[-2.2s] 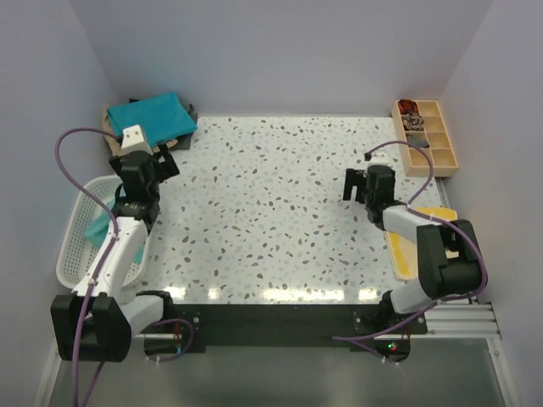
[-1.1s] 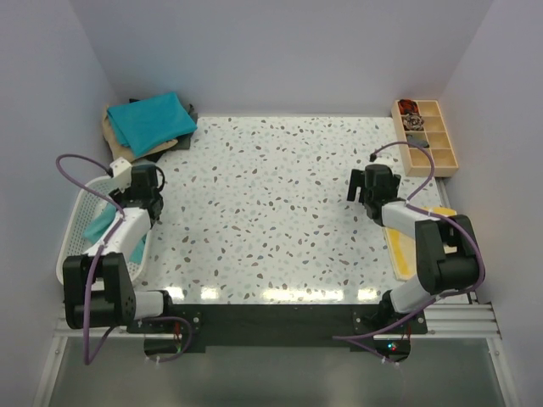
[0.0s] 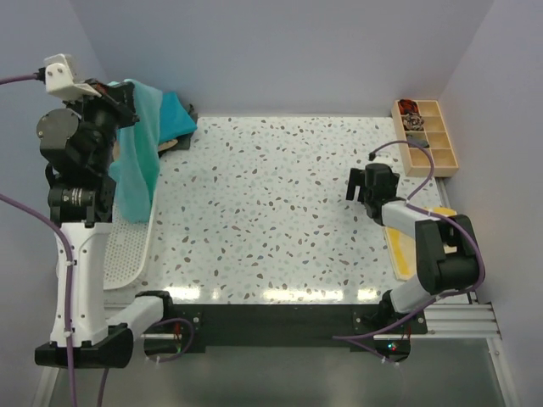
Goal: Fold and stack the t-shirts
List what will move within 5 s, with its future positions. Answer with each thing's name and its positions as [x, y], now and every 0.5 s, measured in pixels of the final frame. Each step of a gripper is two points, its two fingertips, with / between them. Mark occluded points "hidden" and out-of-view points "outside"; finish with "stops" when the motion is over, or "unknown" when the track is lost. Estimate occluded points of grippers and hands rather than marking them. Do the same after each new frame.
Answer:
mint green t-shirt: [134, 151] [202, 186] [262, 227] [292, 227] [299, 227] [299, 227] [299, 227] [299, 227] [293, 215] [276, 178] [278, 167]
white perforated basket: [106, 232] [113, 232] [124, 231] [124, 231] [124, 231] [118, 232] [108, 234] stops
robot's left gripper: [132, 83]/[132, 83] [292, 180]/[292, 180] [352, 219]/[352, 219] [328, 198]/[344, 213] [231, 186]/[258, 188] [176, 206]/[202, 197] [178, 198]/[204, 190] [210, 200]/[235, 198] [223, 198]/[227, 197] [257, 95]/[257, 95] [255, 149]/[275, 149]
robot's right gripper: [354, 190]/[381, 193] [359, 185]/[387, 191] [376, 181]/[406, 191] [376, 190]/[405, 199] [372, 193]/[400, 201] [366, 192]/[395, 200] [348, 187]/[375, 191] [296, 196]/[319, 189] [299, 201]/[323, 193] [301, 201]/[326, 193] [303, 187]/[329, 178]

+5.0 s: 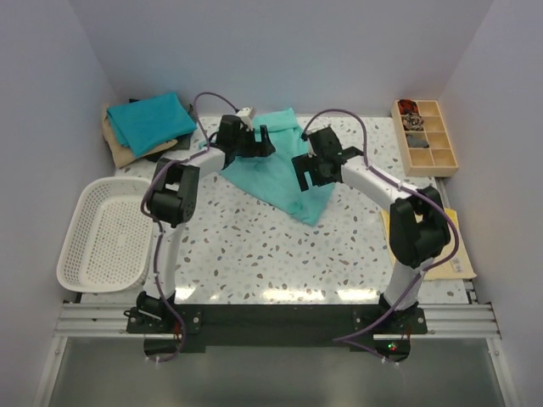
mint green t-shirt: [278, 167] [280, 171] [284, 190] [287, 215] [287, 215] [287, 215] [287, 215] [288, 216] [290, 217] [292, 199] [288, 158]
robot's left gripper: [255, 149]/[275, 149] [239, 161]/[262, 160] [242, 166]/[265, 165] [271, 150]/[289, 151] [251, 158]/[273, 159] [251, 205]/[276, 209] [243, 238]/[268, 241] [243, 252]/[268, 256] [252, 256]/[261, 257] [249, 241]/[249, 241] [208, 157]/[208, 157]
robot's right gripper: [303, 187]/[329, 178] [297, 203]/[320, 195] [276, 249]/[297, 234] [256, 292]/[270, 268] [309, 170]/[339, 163] [279, 151]/[303, 145] [267, 160]/[285, 152] [262, 157]/[276, 149] [266, 156]/[267, 156] [276, 123]/[276, 123] [326, 62]/[326, 62]

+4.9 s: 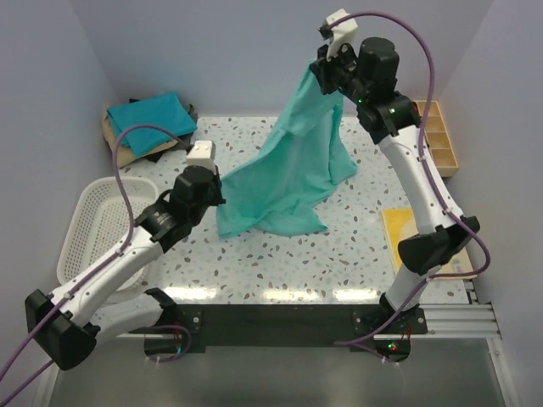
mint green t-shirt: [294, 166] [272, 133] [280, 184] [296, 241] [294, 234] [294, 213] [295, 215] [295, 218] stops
robot's left gripper: [220, 183]/[220, 183] [164, 102]/[164, 102] [128, 115]/[128, 115] [215, 171]/[215, 171] [236, 167]/[236, 167] [232, 148]/[232, 148] [232, 182]/[233, 182] [231, 187]/[236, 188] [220, 200]/[232, 203] [197, 197]/[220, 197] [193, 190]/[214, 186]
robot's right gripper: [311, 65]/[311, 65] [380, 68]/[380, 68] [426, 122]/[426, 122] [359, 148]/[359, 148] [346, 144]/[346, 144] [353, 137]/[353, 137] [351, 146]/[351, 146] [354, 148]/[354, 148] [354, 167]/[356, 167] [353, 169]/[361, 169] [349, 170]/[358, 170]

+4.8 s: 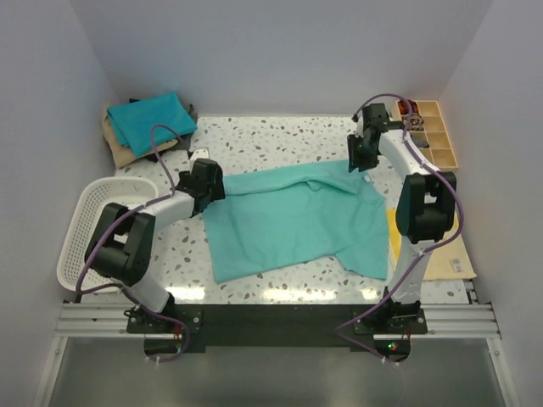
robot's left gripper: [195, 194]/[216, 190] [202, 192]/[211, 190] [202, 180]/[208, 179] [207, 203]/[208, 203] [191, 199]/[217, 193] [201, 190]/[226, 185] [220, 201]/[245, 199] [224, 199]/[248, 198] stops
robot's right gripper: [350, 170]/[359, 170] [349, 170]/[358, 170] [349, 170]/[358, 170] [350, 171]/[358, 171] [352, 174]/[359, 174] [343, 189]/[351, 192] [346, 184]/[346, 185] [349, 167]/[361, 172] [339, 193]/[349, 201] [334, 183]/[343, 190] [331, 185]/[342, 194]

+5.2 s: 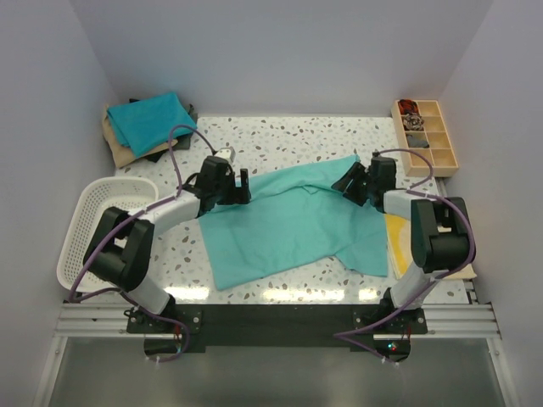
robot's right gripper: [333, 186]/[343, 194] [341, 180]/[341, 180] [336, 159]/[336, 159] [330, 147]/[340, 151] [326, 175]/[334, 179] [307, 181]/[316, 186] [308, 183]/[314, 186] [311, 187]/[311, 187] [313, 182]/[313, 182] [314, 179]/[315, 179] [307, 188]/[318, 192]

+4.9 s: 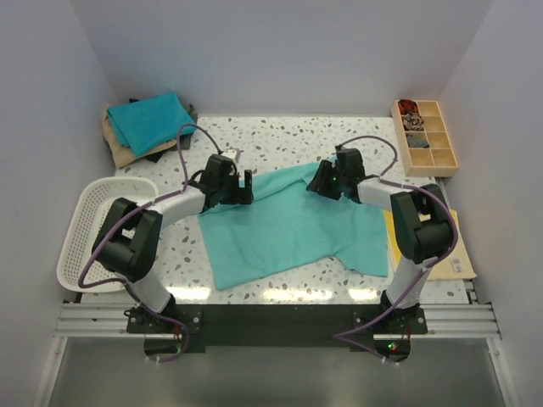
robot's right gripper: [308, 188]/[318, 192] [307, 181]/[313, 183] [313, 178]/[313, 178] [315, 184]/[317, 184] [316, 189]/[331, 192] [351, 182]/[362, 186] [345, 182]/[352, 184] [347, 183]/[347, 183] [351, 177]/[351, 177] [354, 202]/[354, 202] [355, 189]/[367, 194]

